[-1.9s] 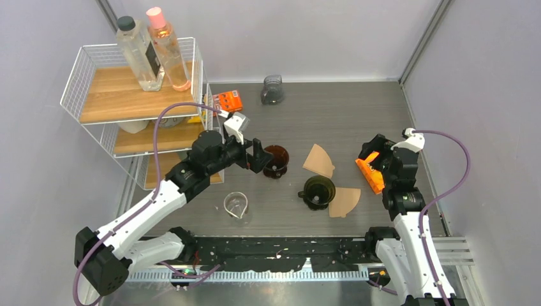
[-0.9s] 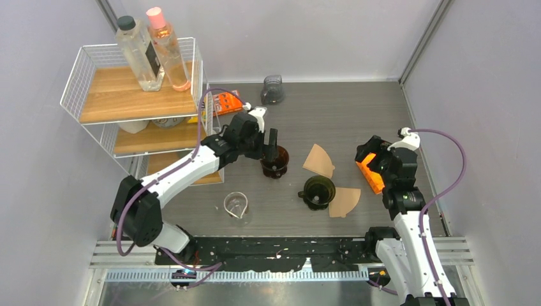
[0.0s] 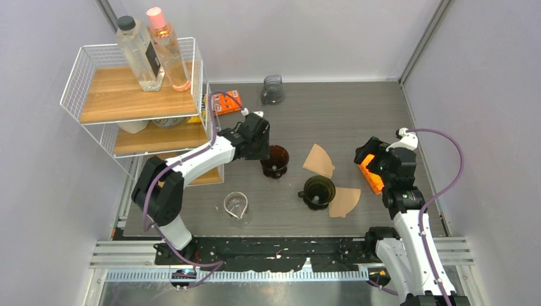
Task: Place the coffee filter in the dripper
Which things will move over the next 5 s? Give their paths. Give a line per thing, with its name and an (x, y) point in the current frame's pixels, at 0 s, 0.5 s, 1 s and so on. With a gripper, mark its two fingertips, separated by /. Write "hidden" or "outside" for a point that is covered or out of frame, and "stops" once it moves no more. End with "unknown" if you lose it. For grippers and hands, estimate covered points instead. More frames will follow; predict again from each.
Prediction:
brown coffee dripper: (275, 161) (278, 161) (285, 156) (281, 171) (257, 189) (241, 196) (237, 194) (236, 196) stops
robot's left gripper: (258, 156)/(268, 156) (266, 156)/(267, 156) (273, 150)/(274, 150) (265, 167)/(266, 168) (241, 188)/(242, 188) (226, 186)/(227, 186) (225, 189)/(226, 189) (222, 191)/(223, 191) (212, 192)/(226, 191) (211, 175)/(235, 175) (231, 148)/(255, 153)

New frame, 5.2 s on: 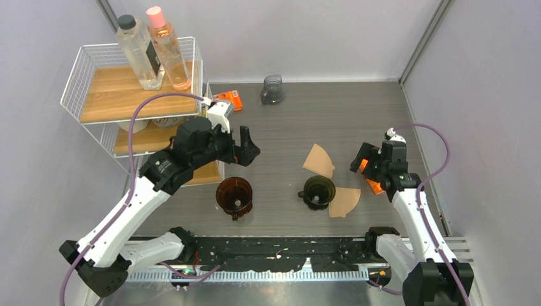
brown paper coffee filter: (343, 201) (343, 201) (343, 201) (344, 201) (348, 196) (353, 194) (356, 200) (348, 189) (336, 178) (318, 179) (317, 175)
robot's left gripper: (235, 142)/(259, 149) (245, 132)/(269, 140) (248, 133)/(271, 141) (245, 134)/(267, 142) (245, 135)/(267, 143) (248, 135)/(269, 144) (250, 137)/(271, 145) (252, 138)/(273, 147) (268, 146)/(283, 158) (293, 161)/(300, 175) (307, 167)/(310, 173)
robot's right gripper: (352, 165)/(374, 174) (343, 181)/(366, 190) (341, 191)/(359, 199) (346, 190)/(358, 196) (354, 188)/(359, 190) (355, 179)/(363, 182) (360, 189)/(368, 191) (361, 187)/(366, 188) (338, 164)/(341, 164) (320, 163)/(322, 161) (319, 158)/(321, 155)

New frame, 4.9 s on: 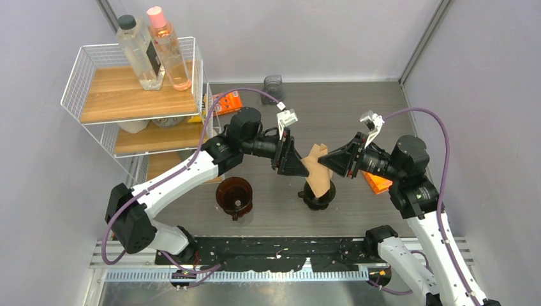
brown paper coffee filter: (317, 176) (319, 172) (314, 167) (309, 160) (303, 150) (303, 152) (303, 152) (304, 153) (309, 158) (312, 165) (313, 165)
robot's left gripper: (306, 167)/(309, 174) (315, 170)/(315, 170) (307, 170)/(307, 171) (299, 165)/(299, 165) (296, 157)/(296, 157) (296, 159)/(297, 160) (297, 160)/(297, 160) (298, 160)/(298, 160) (299, 162)/(299, 162) (302, 166)/(302, 167) (303, 168)/(303, 169)
robot's right gripper: (319, 158)/(321, 156) (318, 155)/(321, 152) (326, 150)/(347, 147) (326, 164)/(346, 160) (319, 170)/(335, 163) (315, 163)/(329, 159) (315, 161)/(329, 158) (313, 161)/(325, 156) (312, 164)/(321, 155) (312, 166)/(317, 152) (311, 163)/(312, 159)

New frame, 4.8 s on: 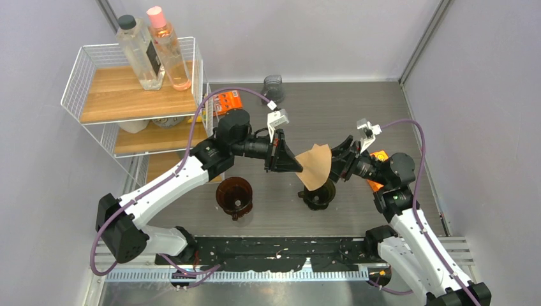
brown paper coffee filter: (314, 167) (313, 161) (334, 149) (332, 149) (329, 150) (325, 148) (322, 150) (318, 152) (313, 152) stops
robot's left gripper: (303, 168)/(303, 169) (301, 158)/(304, 165) (286, 143)/(303, 159) (306, 150)/(325, 167) (304, 146)/(326, 160) (302, 148)/(324, 163) (290, 144)/(314, 156) (290, 139)/(314, 150) (306, 147)/(312, 151) (302, 147)/(303, 147) (296, 145)/(297, 145)
robot's right gripper: (310, 165)/(312, 157) (313, 159)/(313, 159) (332, 147)/(333, 147) (328, 153)/(328, 154) (322, 152)/(322, 152) (320, 150)/(321, 151) (317, 153)/(317, 153) (314, 153)/(315, 153) (314, 152)/(314, 152) (316, 151)/(316, 151) (319, 149)/(320, 149)

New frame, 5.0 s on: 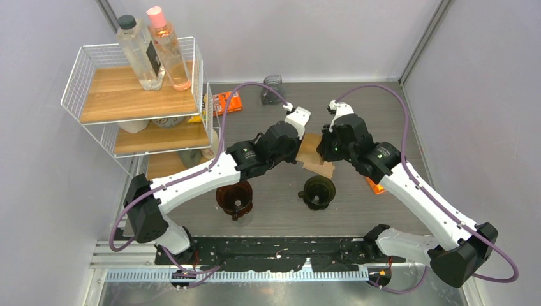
brown paper coffee filter: (309, 150) (305, 154) (297, 148) (282, 146) (247, 156) (231, 183) (236, 190) (236, 191) (236, 191) (229, 192) (228, 191)
robot's left gripper: (296, 145)/(297, 146) (297, 148)/(298, 148) (296, 147)/(297, 147) (280, 133)/(281, 133) (250, 142)/(251, 142) (230, 182)/(231, 182) (234, 190)/(235, 191) (233, 194)/(234, 194) (230, 188)/(239, 191) (216, 182)/(237, 188) (209, 179)/(228, 184)
robot's right gripper: (319, 149)/(320, 149) (312, 152)/(317, 151) (305, 153)/(327, 146) (330, 151)/(356, 151) (332, 163)/(357, 166) stops

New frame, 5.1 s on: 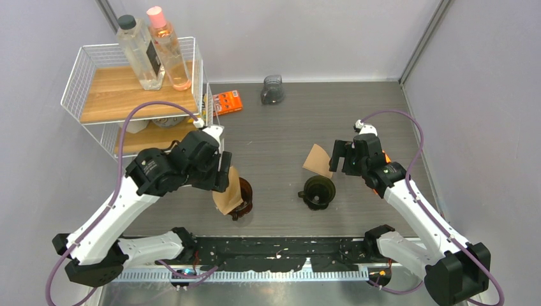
robot's left gripper: (209, 178)/(228, 183) (223, 181)/(226, 182) (235, 189)/(237, 190) (240, 196)/(241, 196) (238, 196)/(238, 197) (237, 198)/(238, 198) (238, 198)/(239, 199) (239, 200)/(240, 200) stops

